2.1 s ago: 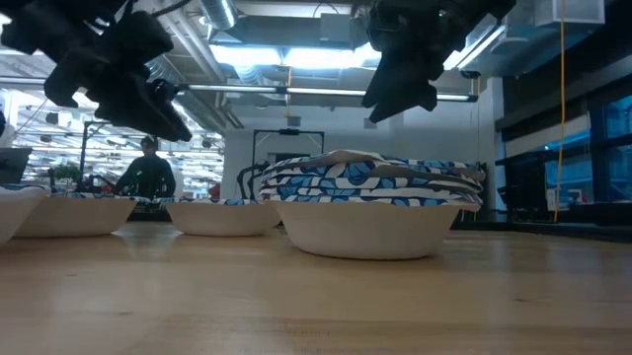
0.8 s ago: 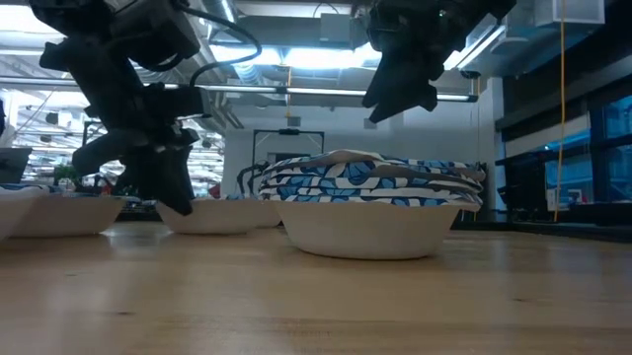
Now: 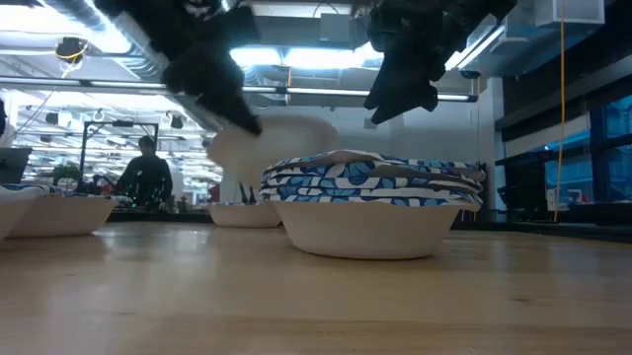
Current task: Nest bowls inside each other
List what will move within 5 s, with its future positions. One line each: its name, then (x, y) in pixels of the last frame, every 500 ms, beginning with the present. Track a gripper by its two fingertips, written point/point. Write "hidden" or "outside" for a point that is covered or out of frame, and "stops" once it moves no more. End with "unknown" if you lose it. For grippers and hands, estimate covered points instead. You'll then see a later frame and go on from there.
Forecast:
stack of patterned paper bowls: (369, 203) (369, 203) (365, 203) (359, 204) (352, 204) stops
blue-patterned paper bowl: (274, 155) (312, 91) (367, 128) (360, 150) (353, 171) (349, 184) stops
robot's left gripper: (261, 134)/(261, 134) (281, 55)/(281, 55) (318, 112)/(318, 112) (328, 149)/(323, 145) (312, 94)/(310, 89) (281, 68)/(279, 66) (235, 160)/(235, 163) (241, 167)/(240, 171) (236, 207)/(235, 213) (254, 197)/(253, 201) (241, 202)/(241, 208)
robot's right gripper: (369, 112)/(375, 126) (424, 151)/(429, 158) (427, 152)/(434, 157) (427, 151)/(435, 157) (428, 152)/(436, 158) (431, 153)/(438, 158) (434, 159)/(441, 163) stops

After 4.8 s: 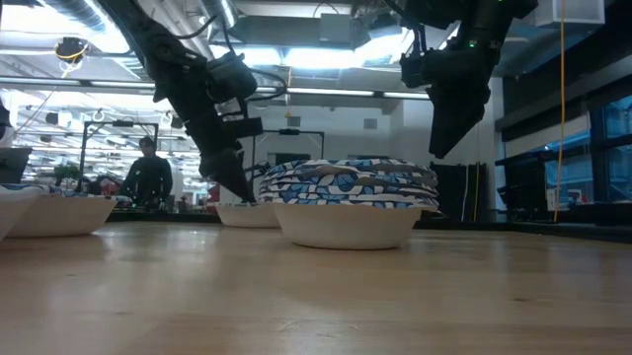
blue-patterned paper bowl: (254, 215) (250, 214) (249, 205) (271, 162) (310, 130) (352, 127) (333, 136) (345, 156) (349, 168) (350, 176) (350, 176)
robot's left gripper: (250, 196)/(249, 201) (234, 215)/(232, 221) (238, 213)/(238, 213) (265, 150)/(265, 150) (297, 68)/(297, 68) (342, 103)/(342, 103) (321, 118)/(321, 118) (335, 142)/(335, 142) (340, 153)/(341, 153) (366, 95)/(370, 89) (352, 76)/(357, 70)
robot's right gripper: (435, 159)/(440, 164) (435, 159)/(440, 164) (434, 160)/(439, 163) (454, 103)/(458, 111) (464, 72)/(462, 90) (471, 85)/(467, 100) (489, 108)/(484, 121) (493, 115)/(487, 126) (494, 115)/(488, 127) (503, 126)/(495, 136) (501, 113)/(493, 124)

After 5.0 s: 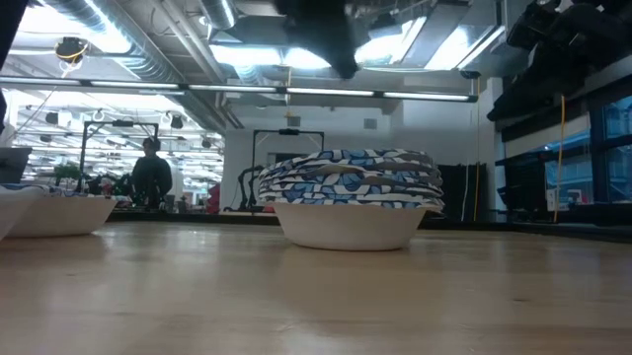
blue-patterned paper bowl: (52, 215) (52, 215) (52, 215) (52, 215) (52, 215) (52, 215) (52, 215) (52, 215) (58, 214) (134, 172) (228, 120)
robot's left gripper: (352, 76)/(357, 70) (250, 76)/(253, 76) (113, 141)/(115, 141) (120, 157)/(128, 155) (138, 157)/(147, 155) (135, 161)/(150, 158) (105, 177)/(130, 175) (77, 211)/(101, 217) (82, 214)/(87, 215) (127, 203)/(127, 203) (268, 93)/(268, 93)
robot's right gripper: (501, 113)/(493, 124) (500, 113)/(492, 123) (491, 99)/(484, 111) (486, 90)/(479, 103) (478, 79)/(472, 93) (470, 74)/(466, 89) stops

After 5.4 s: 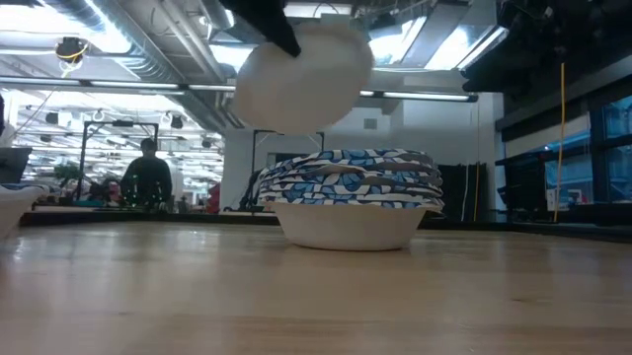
blue-patterned paper bowl: (303, 78) (331, 122) (339, 146) (340, 163) (342, 171) stops
blue-patterned paper bowl: (14, 209) (14, 209) (14, 209) (14, 209) (14, 209) (14, 209) (14, 209) (16, 210) (18, 211) (51, 157) (193, 77)
robot's left gripper: (298, 55)/(298, 55) (334, 95)/(334, 95) (329, 139)/(329, 138) (328, 142)/(328, 135) (311, 145)/(310, 138) (112, 149)/(79, 140) (72, 163)/(30, 154) (68, 199)/(27, 195) (66, 207)/(41, 204) (76, 200)/(75, 199) (216, 111)/(216, 111)
robot's right gripper: (471, 78)/(467, 92) (468, 83)/(466, 96) (476, 93)/(472, 106) stops

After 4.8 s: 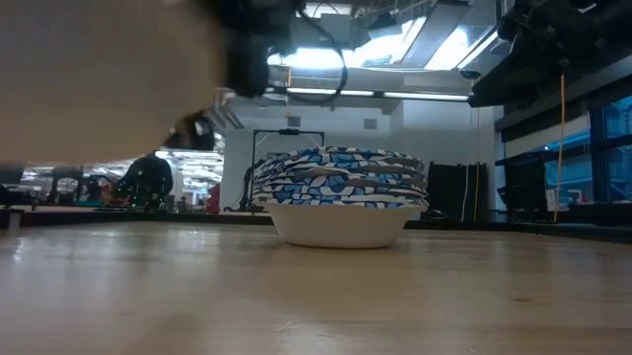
blue-patterned paper bowl: (94, 74) (342, 81) (343, 114) (345, 147) (345, 162) stops
robot's left gripper: (127, 132)/(127, 132) (296, 103)/(296, 103) (294, 154)/(294, 154) (293, 165)/(299, 158) (303, 163)/(314, 145) (288, 115)/(298, 107) (266, 31)/(274, 26) (233, 65)/(241, 63) (193, 101)/(201, 97) (172, 148)/(180, 146) (168, 152)/(178, 150)
robot's right gripper: (478, 97)/(474, 109) (477, 97)/(474, 109) (478, 98)/(474, 110) (479, 100)/(475, 111) (479, 100)/(475, 111) (480, 97)/(476, 108) (473, 53)/(468, 63) (469, 62)/(467, 72) (456, 81)/(453, 92) (467, 139)/(465, 151) (470, 150)/(469, 161)

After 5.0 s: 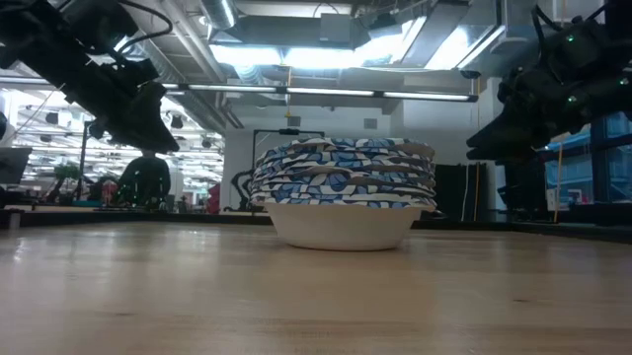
robot's left gripper: (168, 152)/(178, 150) (164, 166)/(174, 164) (158, 189)/(169, 186) (156, 189)/(167, 187) (155, 187)/(166, 185) (158, 184)/(169, 181) stops
robot's right gripper: (470, 150)/(469, 161) (473, 161)/(471, 174) (479, 173)/(478, 187) (484, 186)/(485, 199) (483, 189)/(485, 202) stops

